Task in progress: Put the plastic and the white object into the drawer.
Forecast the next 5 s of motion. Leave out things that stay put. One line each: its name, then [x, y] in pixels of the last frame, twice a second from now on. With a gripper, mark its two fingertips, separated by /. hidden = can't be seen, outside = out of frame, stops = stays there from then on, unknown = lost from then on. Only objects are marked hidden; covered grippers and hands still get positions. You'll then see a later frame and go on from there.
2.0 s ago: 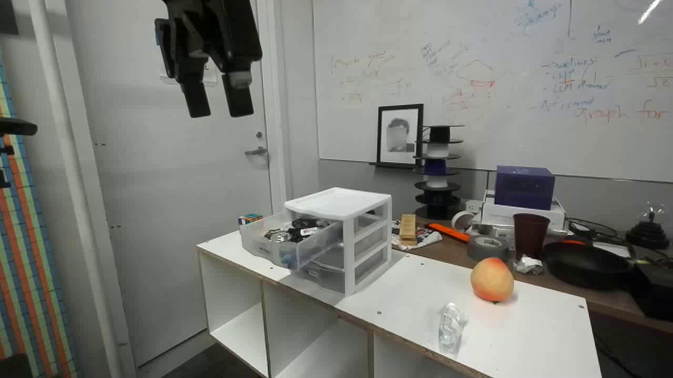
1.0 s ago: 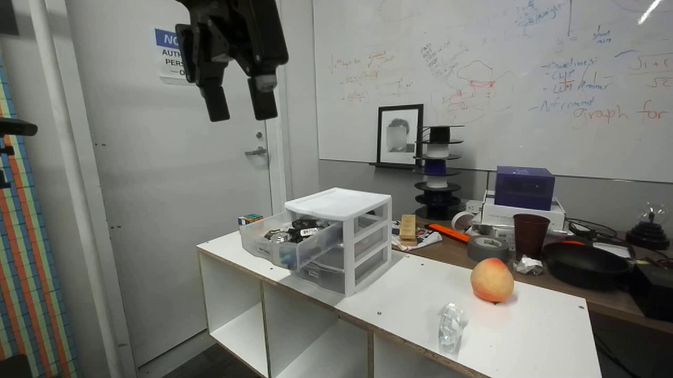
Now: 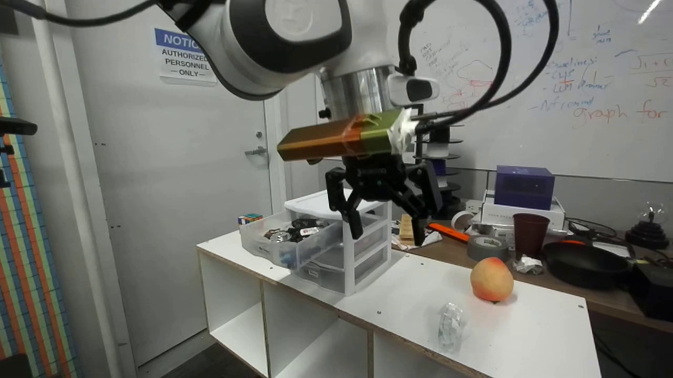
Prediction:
crumpled clear plastic: [451, 328] [451, 328] [451, 328] [451, 328] [449, 328] [446, 329] [443, 331] [442, 290] [419, 244] [340, 204] [295, 210]
gripper: [418, 243]/[360, 238] [444, 291]/[384, 275] [483, 291]/[424, 277] [477, 301]/[424, 286] [480, 326]/[424, 307] [458, 332]/[426, 321] [442, 331]/[437, 329] [455, 320]/[448, 318] [426, 239]/[420, 239] [342, 200]/[337, 200] [294, 214]/[289, 214]

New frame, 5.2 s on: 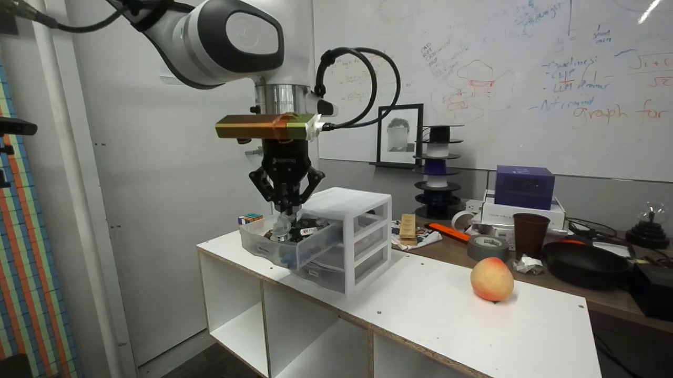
crumpled clear plastic: [284, 222] [293, 225] [293, 233] stops
gripper: [291, 225]/[287, 225] [302, 225]/[297, 225] [300, 238]/[291, 237] [295, 213]/[261, 216] [272, 160]/[232, 168] [246, 184]/[212, 188] [247, 191]/[221, 191] [257, 207]/[238, 204] stops

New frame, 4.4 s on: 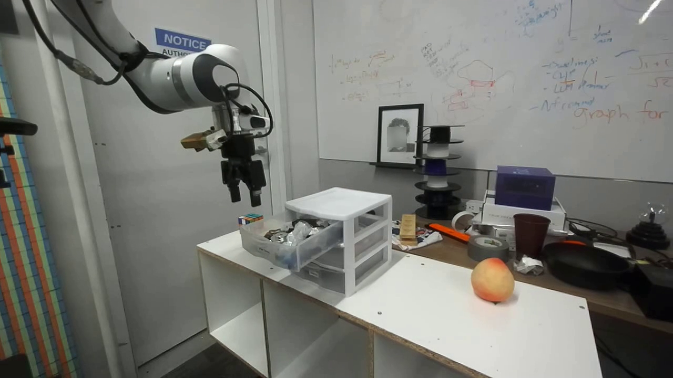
gripper: [256, 206]/[237, 202] [257, 209]/[238, 205] [272, 221]/[257, 214] [292, 233]/[281, 222] [300, 241]/[290, 230] [296, 252]/[287, 242] [295, 252]/[291, 248] [298, 244]/[293, 240] [283, 217]/[277, 214] [278, 199]/[271, 196] [267, 176]/[259, 174]

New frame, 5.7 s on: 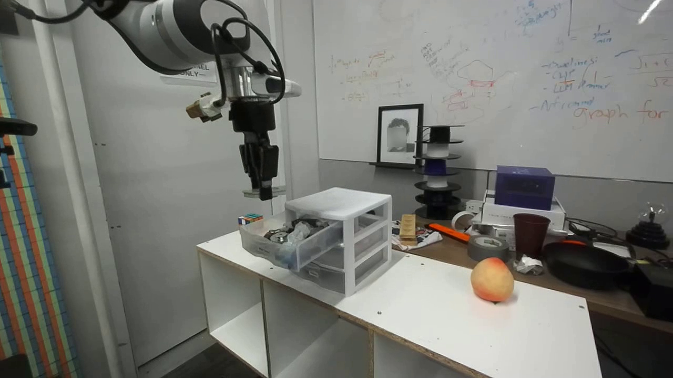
flat white object: [265, 192] [277, 215] [283, 222] [288, 227] [288, 228] [288, 228] [288, 228] [288, 228] [288, 228] [288, 228] [297, 225]
translucent plastic drawer: [293, 237] [293, 237] [293, 237] [293, 237] [293, 237] [293, 237] [293, 237] [293, 237] [293, 237] [293, 237] [308, 233]
gripper: [266, 199]/[260, 196] [279, 223]/[273, 218] [294, 234]/[287, 228] [296, 230]/[284, 220] [300, 211]/[280, 199] [283, 199]/[263, 188] [243, 201]/[223, 190] [213, 224]/[195, 210] [222, 266]/[203, 250] [249, 271]/[234, 259] [263, 257]/[260, 255]

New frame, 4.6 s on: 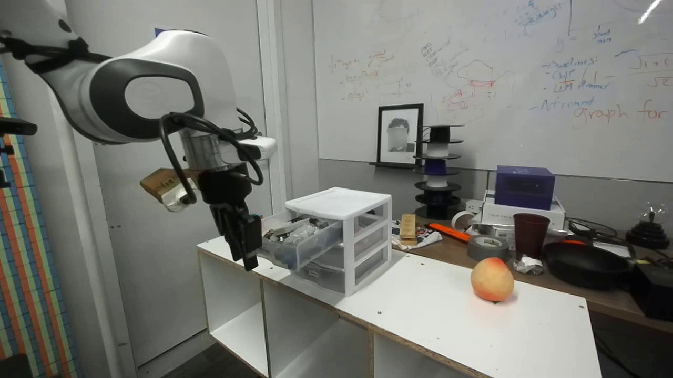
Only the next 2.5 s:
translucent plastic drawer: [293, 237] [311, 231] [331, 221] [336, 218] stops
gripper: [252, 269]/[239, 259] [268, 255]/[264, 252] [309, 241]/[305, 239] [318, 242]/[314, 239] [302, 236]/[299, 235] [271, 223]/[268, 221]

